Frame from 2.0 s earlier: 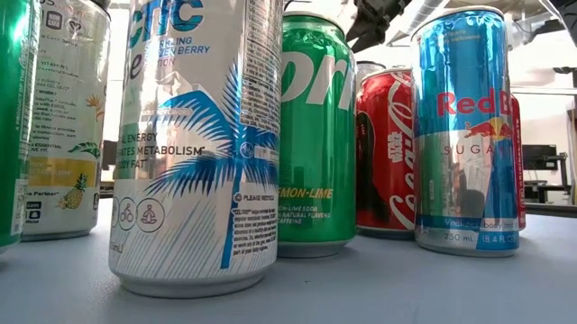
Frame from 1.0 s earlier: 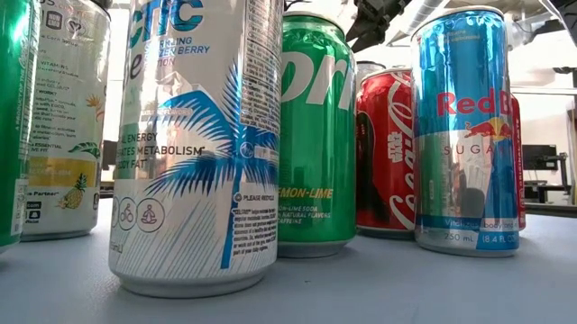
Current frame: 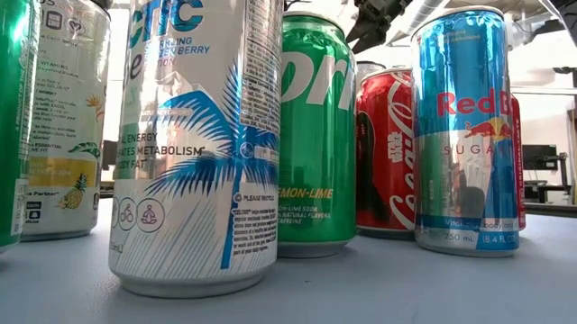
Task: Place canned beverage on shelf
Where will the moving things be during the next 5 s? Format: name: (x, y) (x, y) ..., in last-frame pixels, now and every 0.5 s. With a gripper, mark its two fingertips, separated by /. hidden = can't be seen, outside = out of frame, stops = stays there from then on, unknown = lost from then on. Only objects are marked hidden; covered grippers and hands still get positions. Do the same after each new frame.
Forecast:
robot's left gripper: (293, 64)/(306, 64) (295, 62)/(308, 61) (295, 62)/(308, 61) (296, 61)/(310, 60) (297, 48)/(313, 45) (291, 19)/(307, 9) outside outside outside outside outside
robot's right gripper: (346, 40)/(350, 52) (346, 40)/(350, 52) (347, 41)/(351, 53) (347, 41)/(351, 53) (348, 41)/(351, 53) (342, 28)/(342, 43) (323, 26)/(322, 41) (304, 48)/(303, 61) (303, 47)/(304, 61) (301, 45)/(302, 58) (297, 34)/(297, 50)

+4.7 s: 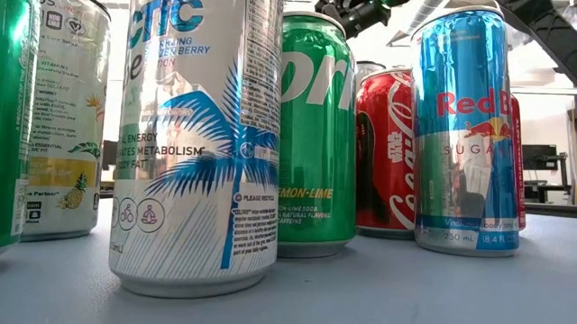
robot's right gripper: (299, 43)/(301, 56) (298, 5)/(296, 25) outside outside outside outside outside outside outside outside outside

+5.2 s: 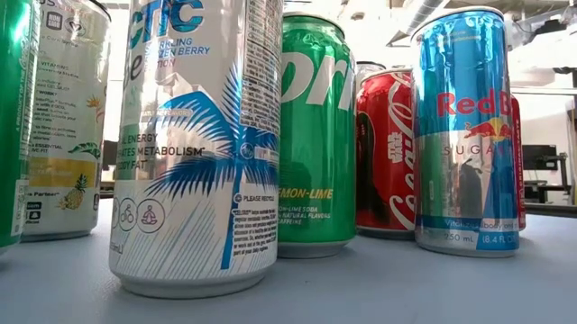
robot's left gripper: outside (221, 5)/outside (220, 11)/outside (221, 10)/outside outside outside outside outside outside outside outside
robot's right gripper: outside outside outside outside outside outside outside outside outside/(437, 20) outside/(438, 23) outside/(431, 21)

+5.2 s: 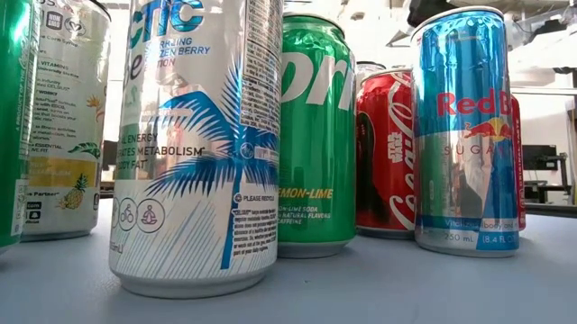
white and yellow pineapple drink can: (62, 118) (62, 118) (62, 118) (64, 118) (66, 118) (75, 118) (94, 94) (108, 59) hidden hidden hidden
robot's left gripper: outside outside outside (117, 20)/outside (122, 21)/outside (137, 25)/outside (158, 12)/outside outside outside outside outside
robot's right gripper: outside/(422, 18) outside/(421, 19) outside/(421, 18) outside/(421, 18) outside/(418, 21) outside/(408, 12) outside/(391, 5) outside outside outside outside

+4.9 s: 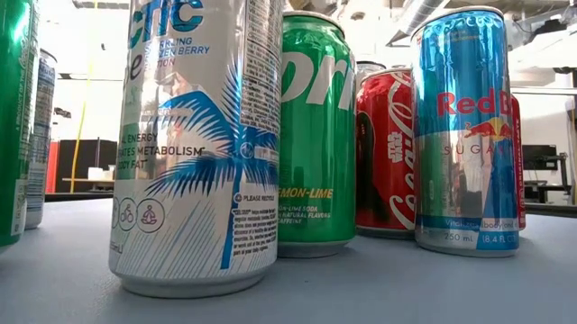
white and yellow pineapple drink can: hidden (308, 4) (332, 2) (335, 2) (331, 2) (323, 3) (342, 4) (335, 33) hidden hidden hidden
robot's right gripper: outside outside outside outside outside outside outside (337, 8)/(337, 20) (330, 38)/(332, 48) (321, 63)/(324, 72) (334, 72)/(337, 81)

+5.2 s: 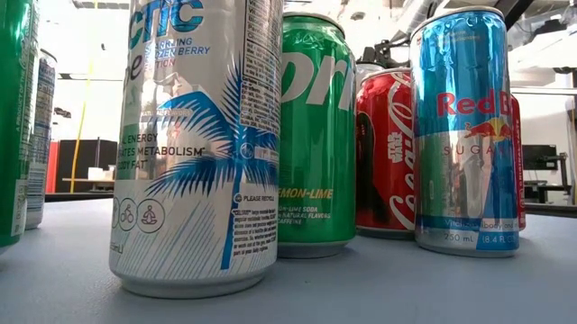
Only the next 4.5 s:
robot's right gripper: (331, 68)/(333, 77) (329, 72)/(332, 81) (322, 81)/(325, 89) (324, 85)/(327, 95) (323, 87)/(326, 98) (324, 86)/(328, 100) (362, 67)/(365, 80) (411, 26)/(412, 45) (421, 36)/(422, 58) (414, 42)/(413, 66)

